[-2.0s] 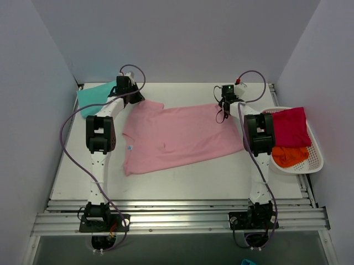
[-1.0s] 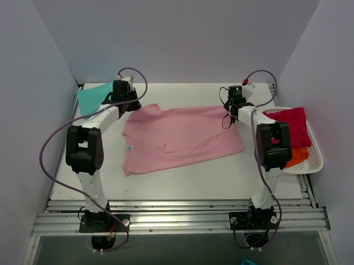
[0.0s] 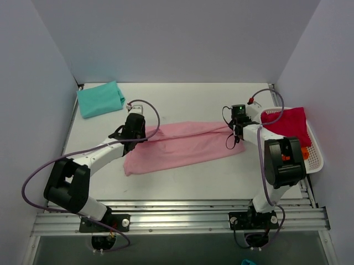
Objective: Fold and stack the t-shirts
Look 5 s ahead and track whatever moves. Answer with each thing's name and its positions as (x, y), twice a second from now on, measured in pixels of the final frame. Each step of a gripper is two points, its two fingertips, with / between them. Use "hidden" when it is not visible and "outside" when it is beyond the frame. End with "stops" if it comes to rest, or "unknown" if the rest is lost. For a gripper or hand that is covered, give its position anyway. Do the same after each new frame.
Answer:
pink t-shirt: (180, 146) (180, 146) (180, 146) (180, 146) (180, 146) (180, 147) (180, 147) (180, 146) (180, 146) (184, 141) (189, 128)
left gripper: (143, 142)/(145, 140) (162, 153)/(167, 146) (144, 138)/(152, 131) (149, 135)/(154, 132) (164, 152)/(168, 150) (163, 158)/(167, 152) (157, 160)/(161, 155) (157, 160)/(161, 155) (157, 158)/(161, 153) (157, 143)/(160, 139) (161, 111)/(164, 108)
right gripper: (228, 124)/(230, 126) (227, 128)/(234, 135) (225, 118)/(236, 127) (226, 125)/(230, 129) (227, 125)/(230, 129) (227, 126)/(231, 129) (227, 126)/(230, 128) (226, 121)/(229, 123) (223, 113)/(230, 119) (225, 115)/(234, 123) (229, 114)/(240, 125)

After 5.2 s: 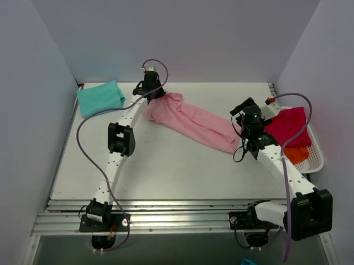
pink t-shirt: (191, 121) (190, 121) (189, 121) (188, 121) (186, 120) (180, 113) (176, 114) stops
left gripper: (163, 96)/(165, 93) (153, 111)/(159, 107) (143, 126)/(154, 121) (139, 131)/(152, 124) (145, 123)/(150, 119) (144, 97)/(146, 94) (130, 97)/(140, 88) (151, 118)/(155, 103) (187, 142)/(178, 124) (191, 145)/(182, 129) (192, 150)/(189, 143)
right gripper: (231, 113)/(242, 125) (230, 115)/(241, 127) (228, 117)/(240, 129) (228, 118)/(239, 130) (227, 119)/(238, 131) (227, 119)/(238, 131) (223, 121)/(234, 133) (218, 124)/(229, 136) (211, 130)/(222, 140) (206, 134)/(217, 144) (207, 135)/(218, 145)

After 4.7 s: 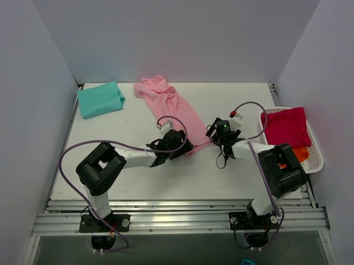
pink t-shirt: (174, 114) (173, 114) (167, 118) (158, 129) (157, 129) (156, 128) (160, 131) (159, 136) stops
left gripper: (192, 149)/(184, 134) (190, 151)/(190, 147) (174, 158)/(175, 155) (148, 176)/(149, 173) (146, 176)/(147, 173) (148, 174)/(149, 171) (147, 173)/(148, 171) (142, 180)/(143, 177) stops
right gripper: (207, 135)/(217, 145) (206, 135)/(217, 145) (189, 148)/(200, 154) (181, 168)/(192, 173) (167, 171)/(179, 175) (164, 169)/(170, 171) (175, 167)/(178, 169) (179, 178)/(183, 180) (173, 178)/(180, 181) (169, 179)/(177, 181) (173, 180)/(178, 183)

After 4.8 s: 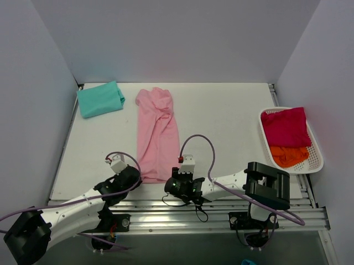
pink t-shirt: (158, 136) (162, 140) (165, 144) (165, 134) (164, 129) (165, 126) (159, 111) stops
left gripper: (141, 182)/(142, 179) (142, 184)/(144, 181) (144, 185)/(145, 183) (147, 169)/(148, 165) (147, 151)/(148, 147) (147, 131)/(148, 127) (156, 105)/(144, 92) (146, 118)/(133, 104) (137, 131)/(123, 117) (138, 127)/(124, 114) (136, 129)/(130, 121)
right gripper: (170, 179)/(176, 181) (178, 183)/(182, 185) (186, 187)/(188, 189) (184, 161)/(187, 162) (182, 138)/(184, 139) (174, 122)/(177, 124) (175, 106)/(186, 111) (166, 125)/(179, 129) (157, 144)/(170, 147) (150, 140)/(163, 145) (157, 137)/(164, 141)

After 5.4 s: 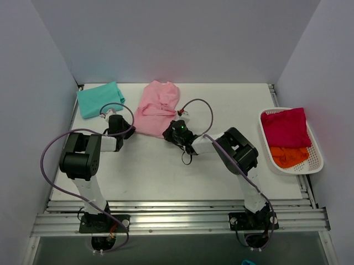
pink t-shirt: (157, 110) (158, 126) (160, 152) (160, 152) (161, 147) (163, 139) (164, 133) (163, 132) (162, 131) stops
left gripper: (134, 131)/(136, 128) (138, 141)/(139, 138) (133, 151)/(134, 148) (133, 150)/(134, 147) (138, 137)/(136, 130) (145, 116)/(137, 104) (151, 102)/(140, 86) (154, 109)/(145, 95) (157, 115)/(150, 104) (161, 122)/(156, 113) (164, 129)/(161, 122)
right gripper: (163, 134)/(165, 137) (175, 147)/(177, 149) (178, 153)/(180, 156) (179, 157)/(180, 159) (179, 145)/(183, 148) (180, 125)/(186, 129) (182, 111)/(190, 115) (185, 117)/(194, 121) (188, 123)/(198, 127) (191, 129)/(202, 133) (194, 135)/(206, 140)

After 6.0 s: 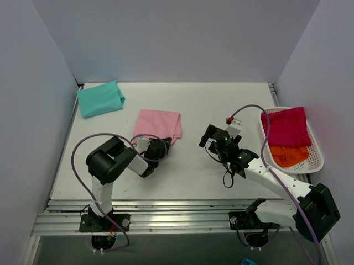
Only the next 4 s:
pink t-shirt: (158, 127) (150, 108) (141, 95) (139, 97) (177, 106) (163, 104) (127, 96) (109, 93) (112, 96)
left gripper: (170, 142)/(171, 139) (157, 108)/(159, 105) (146, 83)/(148, 81) (150, 89)/(151, 87) (166, 96)/(167, 94) (146, 94)/(148, 89) (112, 88)/(113, 79) (98, 86)/(92, 73) (106, 90)/(87, 73)
right gripper: (200, 146)/(213, 152) (200, 146)/(213, 152) (199, 146)/(212, 152) (199, 146)/(211, 152) (200, 144)/(213, 150) (198, 146)/(211, 152) (194, 149)/(207, 155) (187, 148)/(200, 153) (176, 142)/(189, 147)

